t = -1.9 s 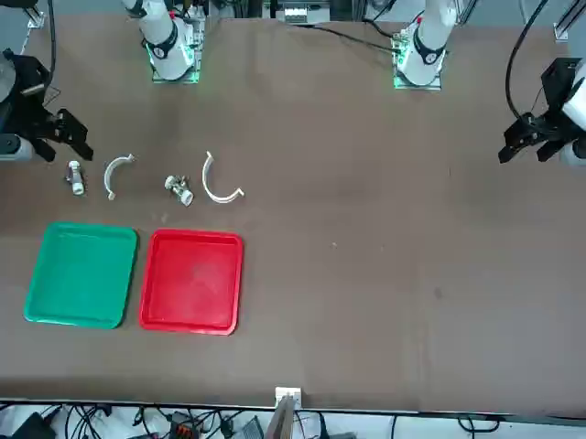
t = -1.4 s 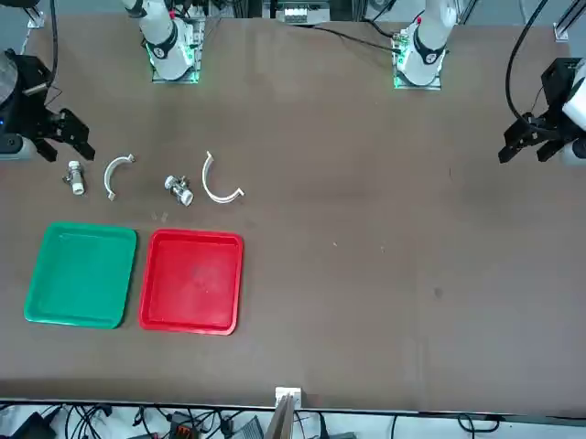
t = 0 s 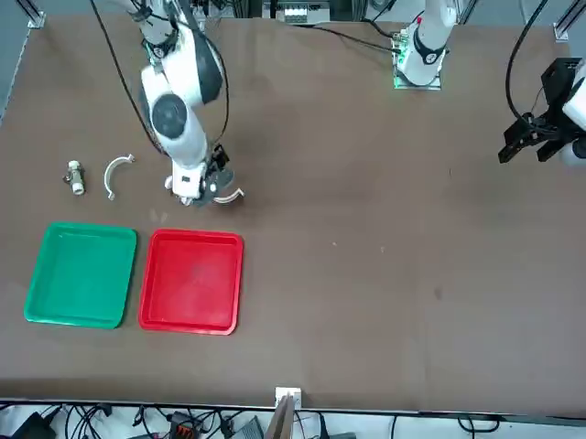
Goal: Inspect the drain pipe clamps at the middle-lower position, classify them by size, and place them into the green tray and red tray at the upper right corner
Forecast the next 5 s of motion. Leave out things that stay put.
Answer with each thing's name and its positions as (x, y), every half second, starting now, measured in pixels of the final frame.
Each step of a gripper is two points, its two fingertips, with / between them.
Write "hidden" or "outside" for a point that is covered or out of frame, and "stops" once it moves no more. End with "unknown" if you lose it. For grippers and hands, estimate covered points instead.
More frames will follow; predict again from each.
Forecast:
large white curved pipe clamp: (221, 178) (221, 178) (221, 178) (221, 178) (223, 177) (223, 187) (205, 222) (191, 252) (191, 265) stops
left gripper: (226, 161)/(213, 166) (223, 169)/(210, 175) (220, 175)/(207, 182) (218, 179)/(205, 184) (212, 180)/(206, 184) (214, 189)/(208, 193) (196, 221)/(190, 224) (182, 247)/(176, 252) (179, 259)/(177, 268) (163, 241)/(161, 249) (143, 212)/(140, 219)

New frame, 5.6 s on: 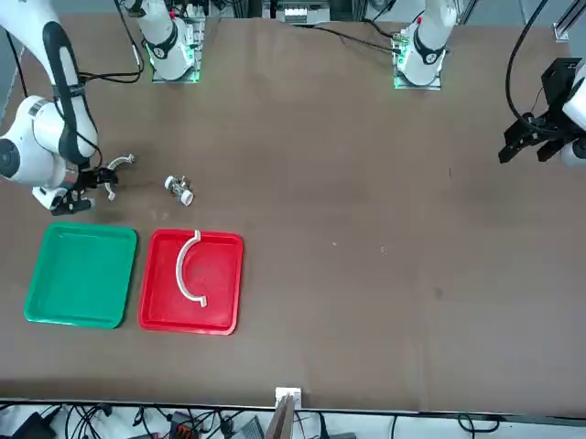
small white curved pipe clamp: (117, 176) (117, 176) (117, 176) (113, 179) (98, 194) (87, 238) (88, 271) (89, 278) stops
left gripper: (117, 176)/(114, 182) (112, 168)/(110, 175) (114, 169)/(111, 175) (109, 174)/(106, 179) (92, 188)/(90, 195) (80, 232)/(79, 239) (80, 263)/(79, 270) (77, 270)/(76, 278) (75, 242)/(63, 248) (75, 204)/(47, 208) (75, 176)/(36, 177)

